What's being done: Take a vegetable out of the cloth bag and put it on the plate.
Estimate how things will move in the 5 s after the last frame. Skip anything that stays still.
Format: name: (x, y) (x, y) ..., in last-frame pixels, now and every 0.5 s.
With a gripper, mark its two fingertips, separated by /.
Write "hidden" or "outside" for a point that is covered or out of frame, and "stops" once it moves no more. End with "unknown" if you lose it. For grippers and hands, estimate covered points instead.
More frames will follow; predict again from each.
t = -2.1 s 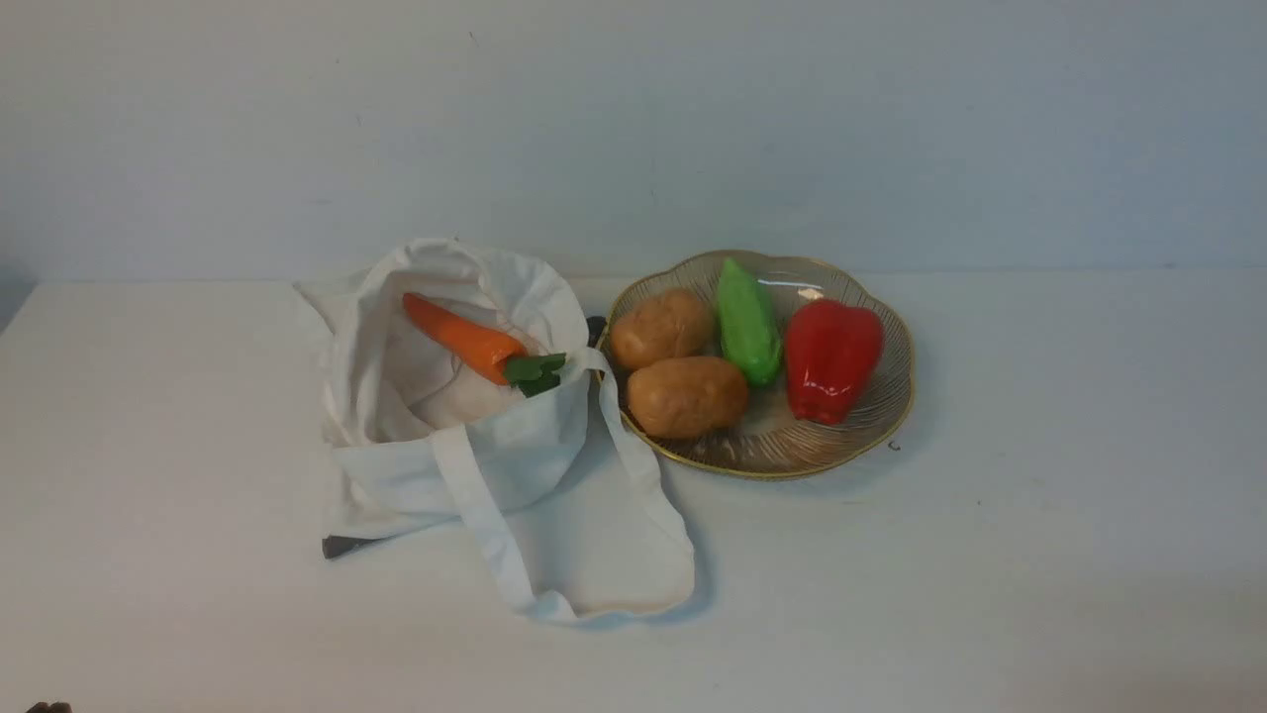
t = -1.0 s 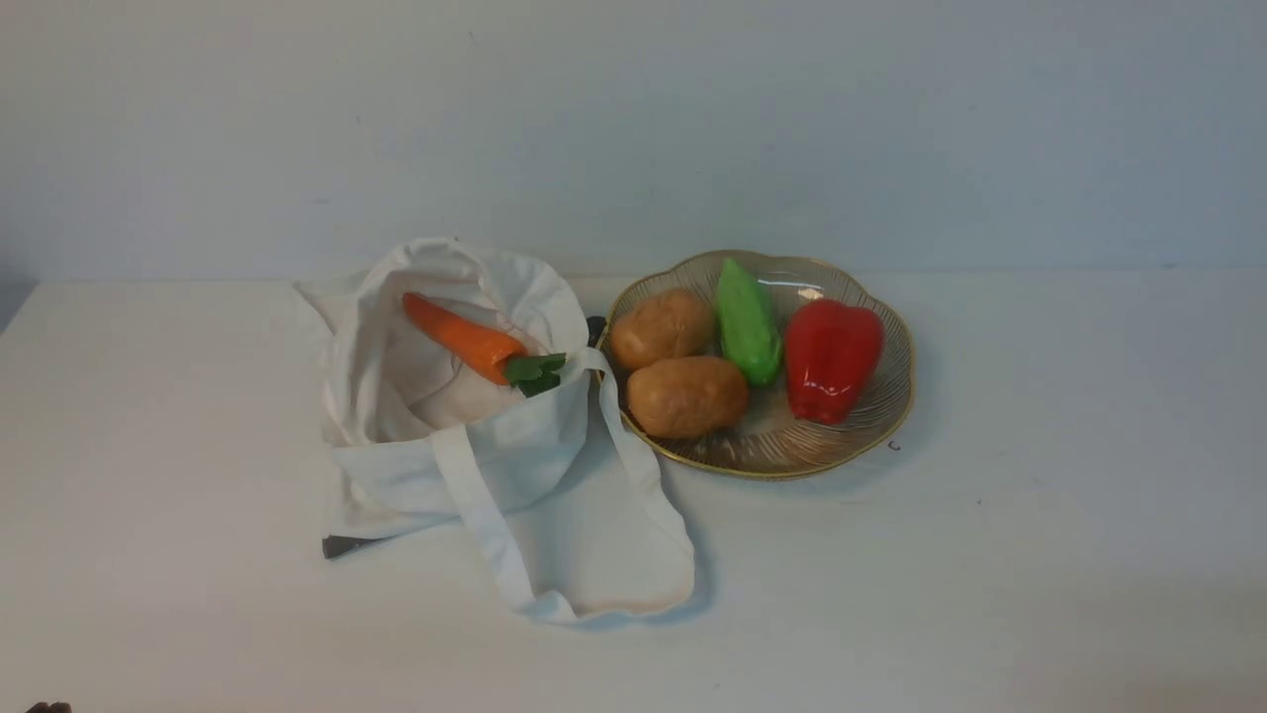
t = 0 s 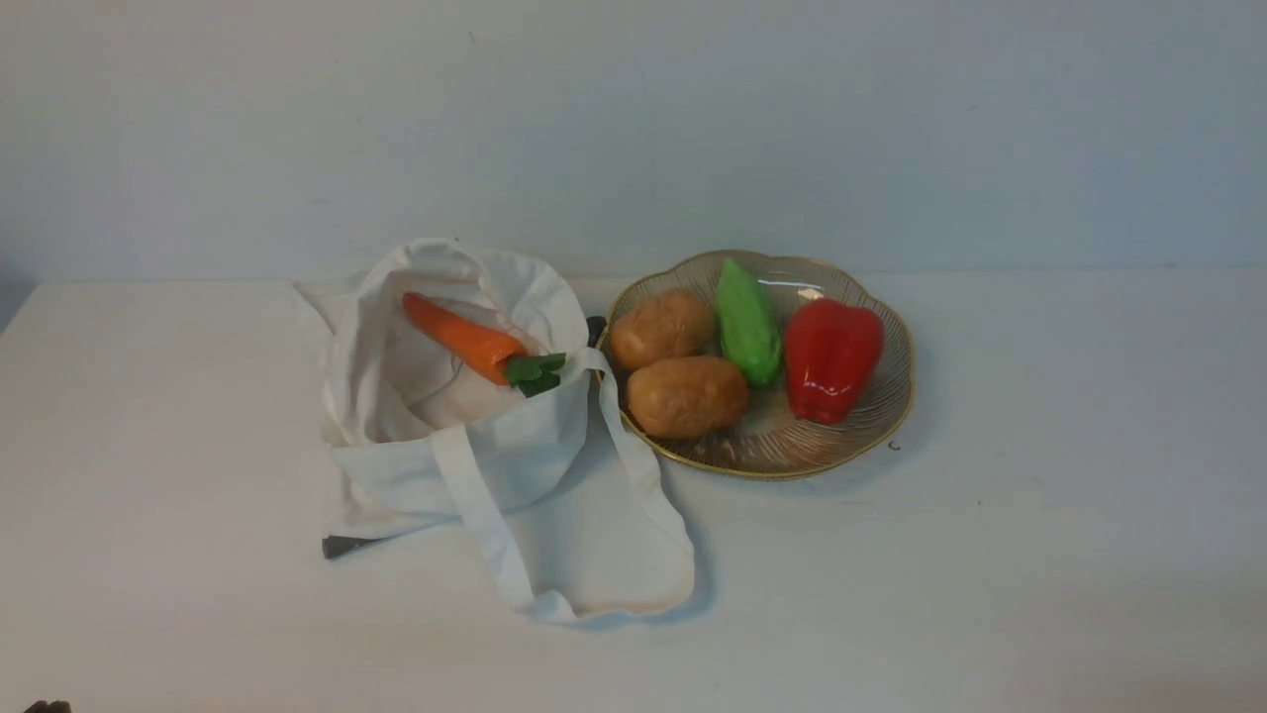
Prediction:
orange carrot with green leaves: (483, 347) (483, 347) (483, 347) (483, 347) (483, 347) (483, 347) (483, 347) (485, 354) (478, 364) (464, 372) (608, 398)
robot's left gripper: outside outside outside (177, 675)/(177, 675) (269, 647)/(269, 647) (335, 492)/(336, 492) (429, 344)/(462, 331) (448, 358)/(495, 321) (466, 367)/(492, 344) (406, 340)/(446, 327) (612, 375)/(653, 372)

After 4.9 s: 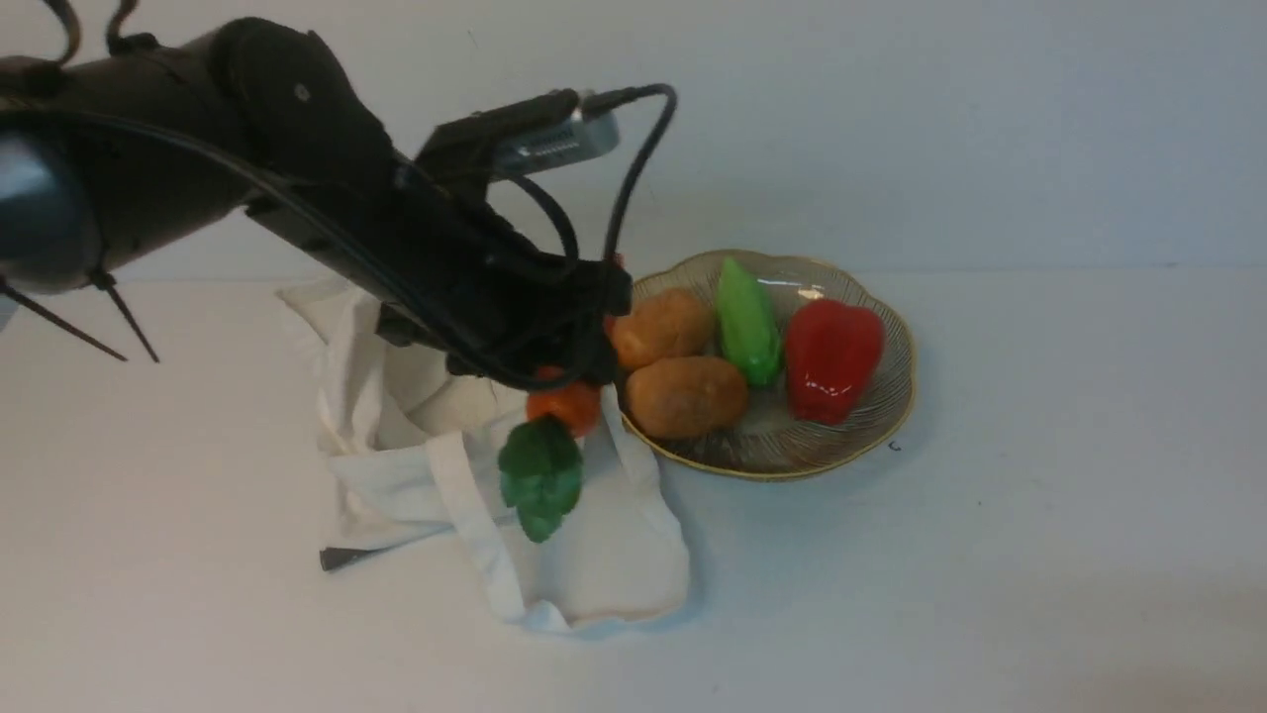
orange carrot with green leaves: (564, 410) (768, 354) (770, 383) (772, 398) stops
robot's left gripper: (550, 370)/(591, 365) (774, 319)/(812, 319) (767, 325)/(826, 322) (734, 246)/(759, 250) (491, 49)/(491, 49) (422, 369)/(422, 369) (217, 317)/(217, 317) (239, 632)/(239, 632) (241, 677)/(241, 677) (65, 680)/(65, 680) outside

